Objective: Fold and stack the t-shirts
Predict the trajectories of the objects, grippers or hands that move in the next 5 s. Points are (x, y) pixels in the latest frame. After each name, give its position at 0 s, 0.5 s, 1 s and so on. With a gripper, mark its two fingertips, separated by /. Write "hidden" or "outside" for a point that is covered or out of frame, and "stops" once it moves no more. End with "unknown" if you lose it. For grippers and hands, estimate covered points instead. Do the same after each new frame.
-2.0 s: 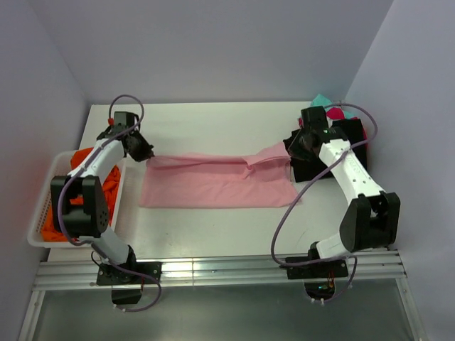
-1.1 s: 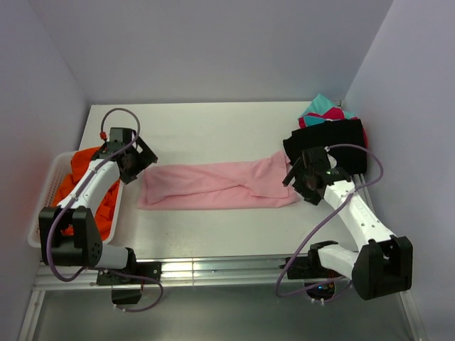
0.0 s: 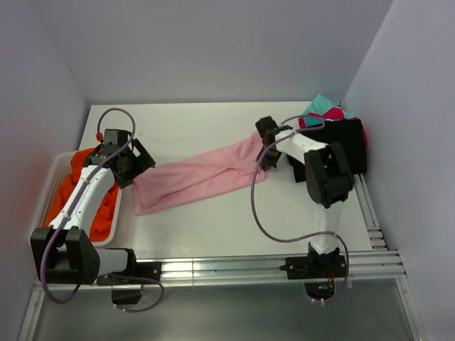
pink t-shirt: (200, 176) (183, 161) (176, 154) (176, 154) (175, 154) (177, 155) (190, 158) (200, 160) stops
robot's left gripper: (133, 181)/(153, 166) (129, 174)/(150, 159) (133, 168)/(153, 152) (131, 168)/(151, 152) (129, 180)/(148, 163) (128, 186)/(149, 169) (133, 189)/(153, 172) (154, 199)/(173, 186) (170, 227)/(190, 216) (175, 220)/(194, 209) (180, 217)/(191, 210)
robot's right gripper: (264, 169)/(264, 169) (202, 121)/(220, 130) (206, 155)/(227, 161) (172, 191)/(194, 194) (169, 197)/(190, 200) (170, 193)/(171, 193) (211, 197)/(211, 197) (213, 191)/(236, 195) (232, 214)/(252, 218) (220, 212)/(238, 216) (219, 211)/(233, 214)

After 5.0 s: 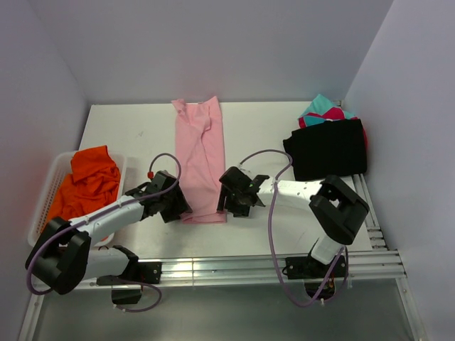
pink t-shirt: (200, 161) (200, 161) (202, 164) (204, 166) (206, 158) (207, 151) (206, 151) (205, 151) (205, 151) (205, 151) (206, 145)
robot's left gripper: (180, 217)/(191, 210) (186, 214)/(186, 214) (182, 211)/(182, 211) (181, 212)/(181, 212) (190, 186)/(190, 186) (189, 161)/(189, 161) (172, 161)/(188, 148) (163, 150)/(181, 135) (179, 200)/(196, 184) (180, 203)/(196, 187) (187, 189)/(202, 175)
robot's right gripper: (218, 211)/(233, 215) (224, 215)/(224, 215) (231, 217)/(231, 217) (236, 210)/(236, 210) (240, 182)/(240, 182) (232, 151)/(232, 151) (209, 128)/(230, 134) (238, 150)/(259, 158) (236, 166)/(255, 174) (233, 165)/(251, 173) (232, 166)/(250, 173)

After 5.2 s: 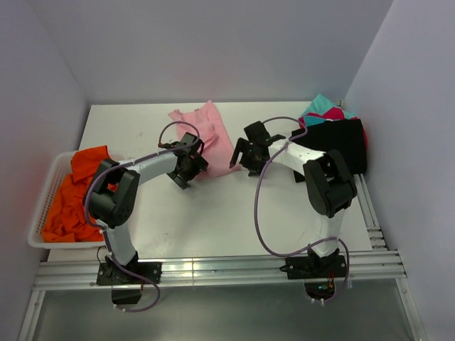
pink t-shirt: (206, 143) (205, 139) (202, 134) (203, 136) (216, 153) (226, 171) (229, 191) (233, 203) (236, 202) (239, 198) (239, 198)
robot's left gripper: (189, 185)/(204, 171) (193, 176)/(199, 170) (195, 167)/(195, 166) (193, 169)/(193, 168) (191, 175)/(192, 175) (191, 175)/(191, 174) (193, 184)/(193, 184) (195, 199)/(195, 199) (206, 191)/(206, 191) (192, 155)/(202, 150) (186, 178)/(195, 172)
robot's right gripper: (231, 167)/(248, 174) (224, 161)/(241, 168) (223, 159)/(239, 166) (226, 159)/(226, 159) (238, 170)/(238, 170) (251, 177)/(251, 177) (259, 189)/(259, 189) (266, 205)/(266, 205) (262, 194)/(262, 194) (257, 154)/(278, 162) (260, 196)/(279, 205)

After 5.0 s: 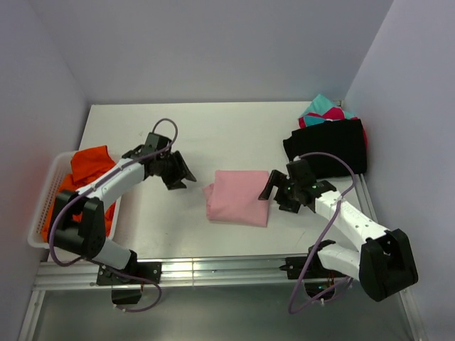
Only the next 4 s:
pink t-shirt: (239, 198) (239, 198) (235, 196) (233, 182) (268, 141) (304, 136) (316, 140) stops
robot's left gripper: (186, 186)/(195, 179) (187, 188)/(195, 182) (183, 189)/(191, 183) (181, 191)/(188, 185) (181, 194)/(188, 188) (184, 199)/(191, 193) (183, 195)/(189, 189) (175, 174)/(181, 169) (137, 157)/(151, 148)
robot's right gripper: (260, 197)/(279, 206) (254, 194)/(270, 203) (246, 194)/(250, 196) (241, 165)/(241, 165) (270, 127)/(270, 127) (325, 118)/(325, 118) (326, 131)/(345, 143) (314, 130)/(335, 145) (310, 151)/(334, 162)

